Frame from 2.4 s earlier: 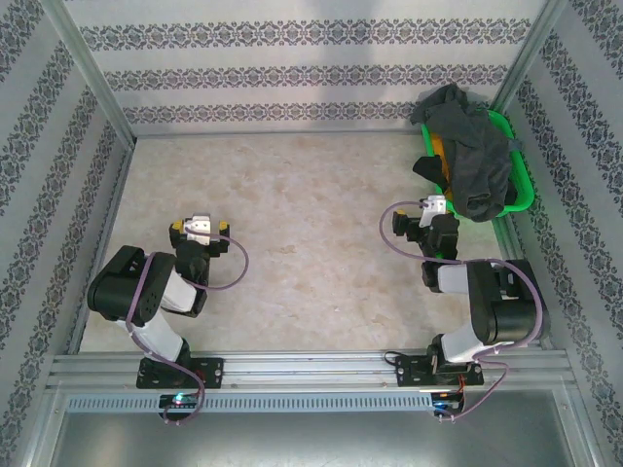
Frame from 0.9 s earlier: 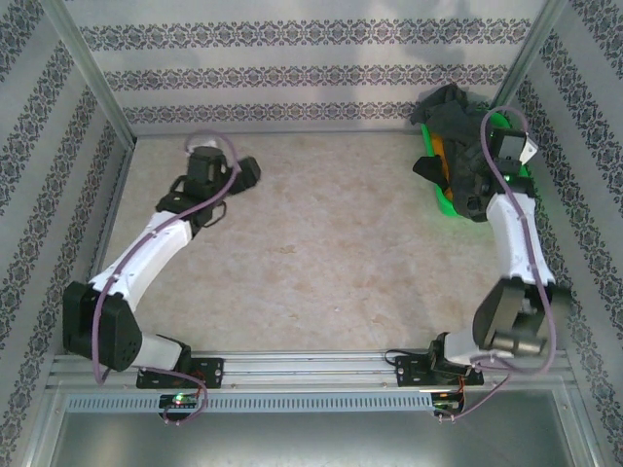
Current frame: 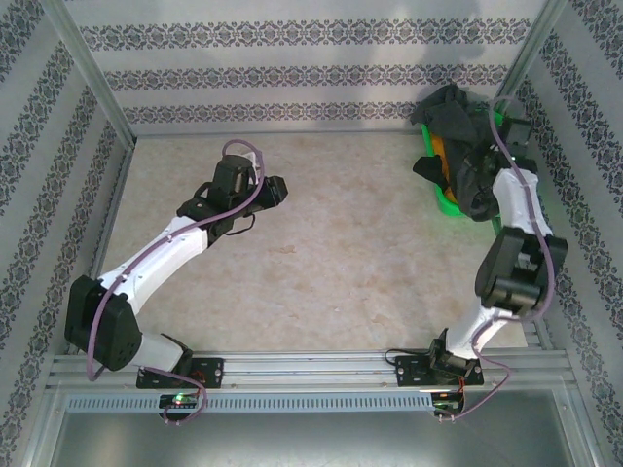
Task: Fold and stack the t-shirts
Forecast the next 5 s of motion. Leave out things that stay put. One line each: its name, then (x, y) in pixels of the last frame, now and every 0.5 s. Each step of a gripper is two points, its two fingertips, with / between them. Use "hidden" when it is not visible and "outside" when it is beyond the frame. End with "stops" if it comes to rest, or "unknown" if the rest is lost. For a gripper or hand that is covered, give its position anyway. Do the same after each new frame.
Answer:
dark grey t-shirt: (468, 151) (425, 134) (304, 229) (297, 234) (291, 238) (288, 237) (289, 212) (285, 172) (293, 170) (304, 214) (307, 239)
robot's left gripper: (275, 189)/(285, 187) (260, 181)/(273, 178) (218, 193)/(239, 185) (216, 264)/(240, 252) (238, 307)/(260, 291) (270, 293)/(271, 293) (239, 233)/(240, 232) (181, 138)/(182, 137) (153, 118)/(154, 117) (179, 136)/(193, 114) (179, 227)/(190, 212)
robot's right gripper: (477, 160)/(478, 160) (435, 84)/(436, 85) (238, 145)/(258, 147) (348, 188)/(367, 195) (374, 214)/(393, 223) (379, 217)/(398, 228) (374, 207)/(375, 207) (415, 104)/(415, 105) (440, 103)/(440, 103) (384, 97)/(397, 109) (378, 178)/(393, 188)

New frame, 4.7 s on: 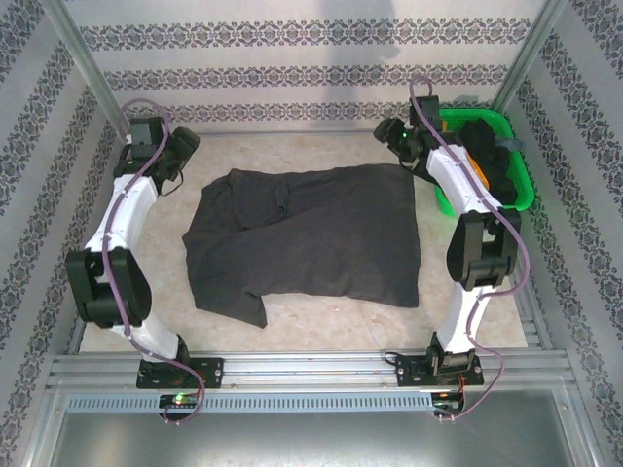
dark grey t-shirt: (307, 238) (307, 240) (308, 241) (308, 241) (308, 241) (310, 240) (310, 241) (297, 202) (287, 187) (285, 189) (283, 161)
robot's left gripper: (178, 161)/(192, 140) (183, 267)/(195, 253) (183, 279)/(194, 265) (183, 287)/(194, 273) (197, 274)/(197, 274) (194, 247)/(194, 247) (194, 244)/(194, 244) (184, 196)/(184, 195) (126, 162)/(127, 161) (152, 127)/(152, 126) (117, 81)/(117, 80)
robot's right gripper: (381, 132)/(395, 145) (380, 214)/(395, 224) (389, 253)/(404, 265) (389, 254)/(404, 266) (399, 271)/(415, 285) (409, 300)/(422, 316) (412, 308)/(415, 311) (411, 177)/(412, 177) (460, 145)/(460, 145) (424, 104)/(424, 105) (447, 49)/(448, 49)

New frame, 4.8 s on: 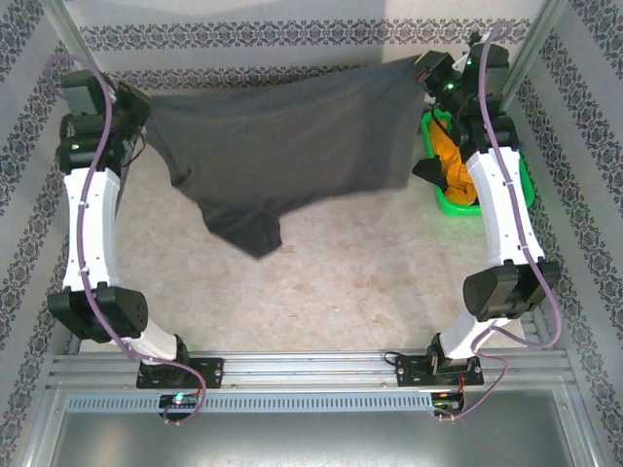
dark grey t-shirt: (282, 148) (285, 180) (287, 212) (287, 212) (287, 216) (286, 220) (285, 222) (283, 223) (283, 229) (286, 237) (287, 241)
robot's left gripper: (144, 100)/(144, 99) (119, 131)/(121, 127) (179, 254)/(190, 237) (229, 312)/(244, 298) (216, 297)/(216, 296) (180, 304)/(180, 304) (178, 302)/(178, 302) (183, 300)/(184, 299) (170, 321)/(170, 321) (175, 318)/(176, 318) (182, 280)/(182, 280)
robot's right gripper: (424, 60)/(424, 60) (454, 118)/(455, 120) (413, 223)/(426, 237) (404, 228)/(417, 241) (408, 225)/(420, 238) (404, 236)/(412, 248) (395, 266)/(404, 277) (393, 240)/(393, 241) (416, 277)/(417, 278) (415, 300)/(416, 301) (410, 275)/(411, 276)

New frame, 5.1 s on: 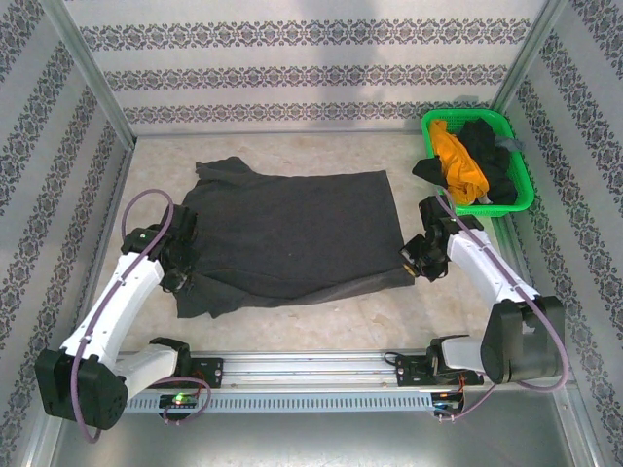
dark grey t-shirt: (287, 238) (286, 235) (284, 219) (283, 194) (280, 187) (280, 206) (280, 226) stops
robot's left gripper: (182, 274)/(182, 273) (183, 272)/(183, 272) (193, 251)/(193, 250) (198, 201)/(198, 200) (186, 223)/(186, 223) (175, 286)/(175, 285) (180, 324)/(180, 323) (180, 317)/(180, 316) (174, 311)/(175, 310) stops
robot's right gripper: (410, 269)/(410, 270) (389, 256)/(390, 256) (376, 233)/(377, 234) (370, 194)/(370, 194) (386, 198)/(387, 198) (401, 255)/(401, 256) (413, 275)/(413, 275) (411, 272)/(411, 272) (410, 279)/(422, 289) (400, 277)/(407, 288) (402, 283)/(408, 292)

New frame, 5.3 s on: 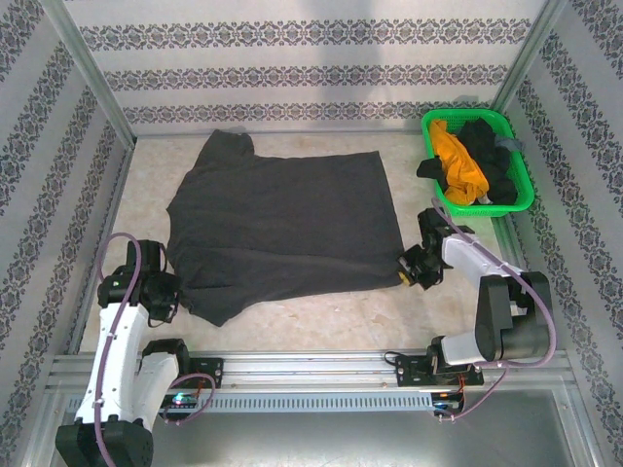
dark grey t-shirt: (281, 227) (280, 211) (280, 206) (280, 203) (280, 201) (280, 200) (280, 200) (280, 200) (280, 200) (280, 200) (288, 218)
robot's left gripper: (176, 299)/(177, 298) (178, 247)/(178, 246) (180, 219)/(181, 219) (185, 208)/(185, 208) (181, 198)/(182, 198) (171, 208)/(185, 188) (169, 263)/(177, 245) (172, 266)/(175, 254) (172, 256)/(172, 256) (159, 250)/(159, 250) (166, 278)/(166, 278)
robot's right gripper: (404, 279)/(405, 279) (400, 241)/(401, 242) (395, 224)/(395, 224) (391, 221)/(392, 222) (391, 213)/(391, 213) (386, 202)/(396, 213) (393, 236)/(405, 249) (391, 237)/(402, 248) (395, 236)/(396, 236) (404, 236)/(404, 236) (414, 258)/(415, 258)

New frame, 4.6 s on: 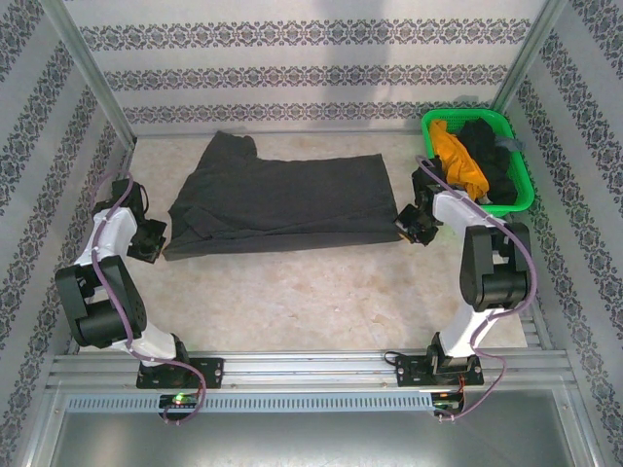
dark grey t-shirt: (280, 200) (290, 223) stops
robot's left gripper: (159, 251)/(159, 251) (167, 283)/(167, 282) (169, 261)/(178, 246) (216, 271)/(222, 255) (219, 265)/(221, 261) (231, 223)/(232, 223) (251, 217)/(251, 217) (243, 211)/(255, 203) (250, 236)/(259, 230) (266, 228)/(266, 228) (253, 230)/(268, 224)
robot's right gripper: (406, 237)/(406, 237) (416, 265)/(417, 265) (396, 228)/(408, 238) (341, 221)/(353, 229) (335, 216)/(345, 223) (335, 213)/(343, 221) (338, 212)/(346, 220) (338, 214)/(346, 222) (335, 218)/(344, 225) stops

